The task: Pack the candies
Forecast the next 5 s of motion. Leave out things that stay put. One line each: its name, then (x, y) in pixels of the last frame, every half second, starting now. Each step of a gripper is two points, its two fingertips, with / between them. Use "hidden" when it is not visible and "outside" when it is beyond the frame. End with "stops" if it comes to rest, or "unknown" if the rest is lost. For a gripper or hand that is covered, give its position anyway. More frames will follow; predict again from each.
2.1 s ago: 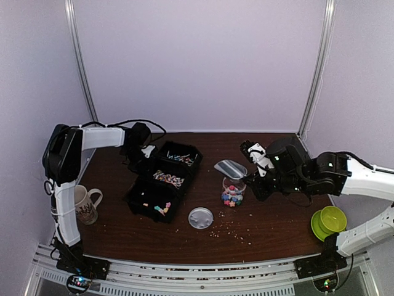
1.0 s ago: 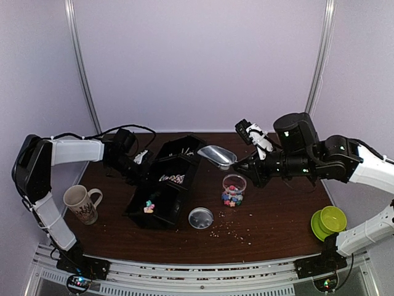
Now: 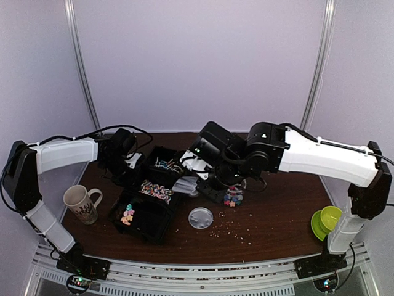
black three-compartment candy bin: (155, 193) (155, 196) (155, 197) (151, 197) (148, 196) (145, 197) (145, 198) (145, 195) (146, 193) (146, 196) (146, 197)
metal scoop: (190, 187) (181, 192) (173, 198) (161, 202) (156, 201) (153, 198) (150, 195) (150, 193) (152, 192) stops
robot's right gripper: (201, 189)/(202, 187) (197, 194)/(198, 192) (192, 193)/(192, 192) (183, 197)/(184, 196) (176, 199)/(176, 198) (174, 202)/(175, 201) (167, 203)/(168, 202) (166, 199)/(167, 198) (170, 195)/(171, 194) (176, 198)/(176, 197) (171, 200)/(172, 199)

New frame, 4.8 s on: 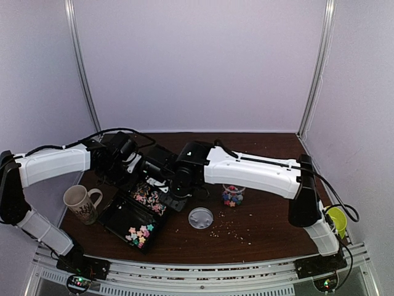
black three-compartment candy bin: (146, 197) (146, 197) (146, 196) (146, 194) (147, 193) (146, 192) (149, 191) stops
metal scoop: (156, 196) (148, 194) (147, 191) (148, 189) (149, 188) (156, 190) (162, 188) (177, 181) (215, 163) (247, 176) (250, 183)
robot's left gripper: (132, 187)/(134, 188) (134, 189)/(135, 190) (131, 186)/(133, 187) (130, 183)/(131, 184) (131, 183)/(133, 184) stops
robot's right gripper: (177, 201)/(177, 200) (161, 197)/(162, 196) (159, 199)/(160, 198) (156, 198)/(158, 197) (161, 199)/(162, 198) (166, 200)/(167, 200) (173, 198)/(174, 197) (189, 192)/(190, 191) (227, 173)/(229, 172) (258, 185)/(259, 184) (261, 189)/(262, 188)

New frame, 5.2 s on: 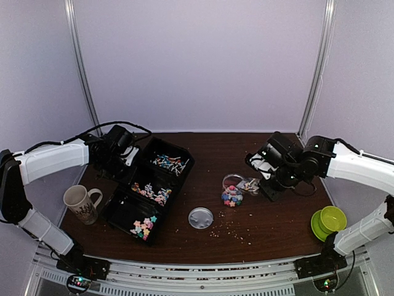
black three-compartment candy bin: (149, 189) (149, 189) (150, 189) (150, 190) (154, 192) (163, 196) (162, 195) (157, 197) (155, 197) (153, 197) (151, 196)
metal scoop: (251, 186) (250, 186) (247, 184) (244, 178) (229, 167) (208, 157) (201, 165) (194, 183) (183, 199) (172, 197) (162, 196)
robot's left gripper: (132, 181)/(134, 182) (132, 181)/(134, 182) (133, 181)/(134, 182) (133, 182)/(135, 182) (137, 184)/(138, 185) (152, 196)/(154, 196) (152, 195)/(154, 195) (144, 192)/(146, 192) (142, 189)/(144, 189) stops
robot's right gripper: (262, 190)/(263, 189) (263, 188)/(264, 187) (262, 184)/(263, 183) (260, 177)/(261, 176) (240, 167)/(240, 166) (220, 162)/(221, 160) (215, 169)/(215, 168) (206, 186)/(207, 185) (197, 199)/(197, 197) (190, 198)/(190, 197) (182, 199)/(183, 198)

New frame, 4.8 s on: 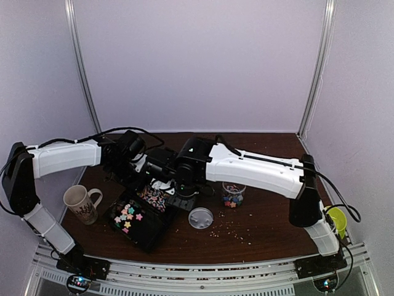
metal scoop: (165, 197) (158, 194) (152, 192) (149, 190) (149, 187) (151, 187) (155, 188) (158, 187) (163, 187) (172, 186) (195, 169)
robot's right gripper: (185, 199)/(186, 198) (179, 197)/(180, 196) (165, 195)/(165, 194) (164, 196)/(165, 195) (160, 195)/(161, 194) (163, 198)/(164, 197) (167, 199)/(168, 198) (168, 198)/(169, 197) (174, 198)/(175, 197) (183, 196)/(184, 195) (203, 183)/(204, 182)

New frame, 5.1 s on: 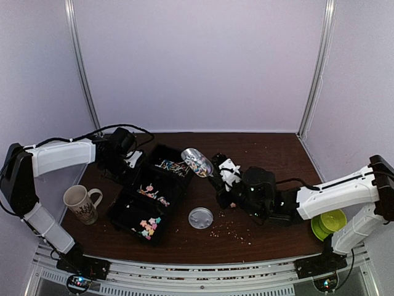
black three-compartment candy bin: (153, 192) (153, 192) (153, 192) (153, 192) (153, 192) (153, 192) (153, 192) (153, 193) (154, 194) (156, 195) (161, 196)
metal scoop: (200, 165) (232, 160) (243, 166) (248, 173) (248, 181) (248, 184) (248, 184) (246, 181) (238, 173) (228, 160) (220, 156)
robot's left gripper: (138, 186)/(139, 186) (138, 185)/(140, 185) (138, 185)/(140, 185) (138, 185)/(140, 186) (138, 185)/(140, 186) (138, 186)/(140, 186) (138, 185)/(140, 186) (138, 186)/(140, 186) (139, 186)/(141, 186) (140, 188)/(142, 188) (154, 192)/(155, 192)
robot's right gripper: (210, 178)/(211, 178) (242, 174)/(243, 173) (254, 177)/(255, 176) (259, 180)/(260, 179) (259, 186)/(260, 185) (260, 187)/(261, 186) (264, 186)/(265, 184) (261, 180)/(262, 179) (257, 179)/(257, 178) (240, 163)/(241, 161) (230, 161)/(231, 160)

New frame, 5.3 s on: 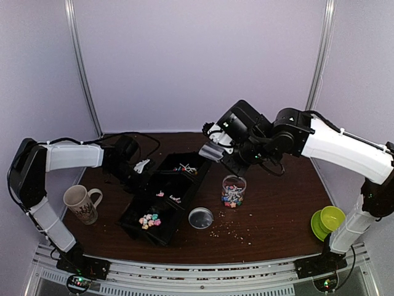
black three-compartment candy bin: (165, 197) (153, 202) (150, 198) (150, 197) (151, 199) (151, 201) (150, 202) (150, 202) (147, 204) (145, 203) (144, 202)
metal scoop: (215, 154) (203, 174) (203, 190) (200, 189) (193, 185) (188, 181) (188, 181) (187, 179) (179, 180) (173, 180) (172, 179)
robot's left gripper: (153, 195)/(155, 195) (138, 194)/(140, 194) (136, 188)/(137, 188) (137, 188)/(139, 188) (138, 191)/(140, 192) (136, 191)/(138, 192) (136, 191)/(137, 192) (138, 191)/(139, 192) (137, 192)/(138, 193) stops
robot's right gripper: (227, 158)/(228, 157) (217, 175)/(218, 174) (216, 190)/(217, 189) (213, 187)/(214, 185) (212, 170)/(212, 168) (208, 181)/(209, 180) (208, 183)/(208, 181) (208, 176)/(209, 175) (201, 184)/(202, 182) (193, 186)/(193, 184) (186, 184)/(187, 183)

